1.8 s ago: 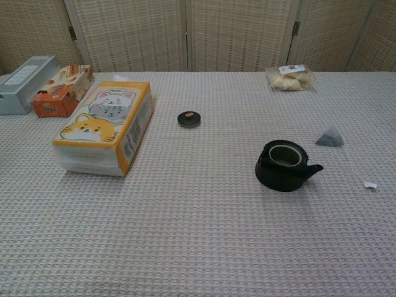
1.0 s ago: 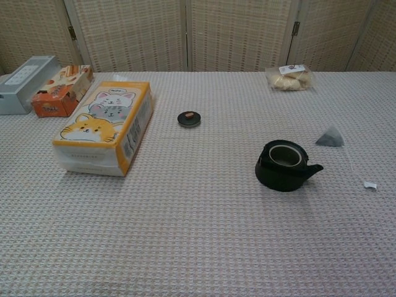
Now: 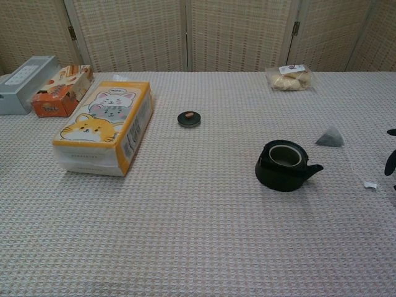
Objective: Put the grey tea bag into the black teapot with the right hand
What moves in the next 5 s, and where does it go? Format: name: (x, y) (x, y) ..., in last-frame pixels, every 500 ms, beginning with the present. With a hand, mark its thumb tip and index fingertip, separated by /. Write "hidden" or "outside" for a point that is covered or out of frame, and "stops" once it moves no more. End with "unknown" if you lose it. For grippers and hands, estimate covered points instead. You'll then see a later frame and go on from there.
grey pyramid tea bag: (330, 138) (330, 138) (330, 138) (330, 138) (330, 138) (334, 146) (348, 175) (320, 132) (294, 151) (289, 142) (287, 141)
right five-fingered robot hand: (395, 187)/(387, 174) (383, 190)/(376, 177) (373, 192)/(366, 179) (371, 189)/(369, 180) (371, 182)/(371, 175) (375, 149)/(376, 142) (376, 85)/(378, 78) (354, 57)/(355, 49) (328, 59)/(328, 51) (318, 62)/(318, 55) (315, 70)/(314, 62)

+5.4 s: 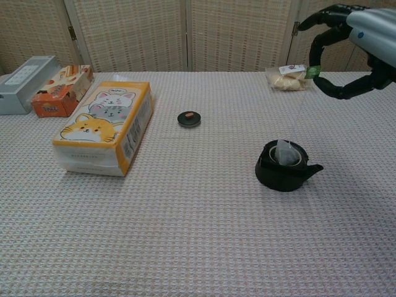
right five-fingered robot hand: (315, 79)/(314, 71) (320, 93)/(319, 86) (338, 114)/(334, 98) (369, 114)/(347, 63) (375, 99)/(329, 73) (364, 115)/(317, 114) (345, 140)/(306, 140) (326, 153)/(293, 154) (320, 161)/(290, 161) (320, 163)/(289, 161) (328, 156)/(287, 149)

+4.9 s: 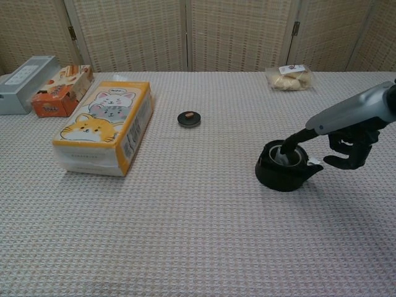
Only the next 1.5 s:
right five-fingered robot hand: (324, 159)/(287, 154) (359, 126)/(312, 104) (395, 93)/(349, 54) outside

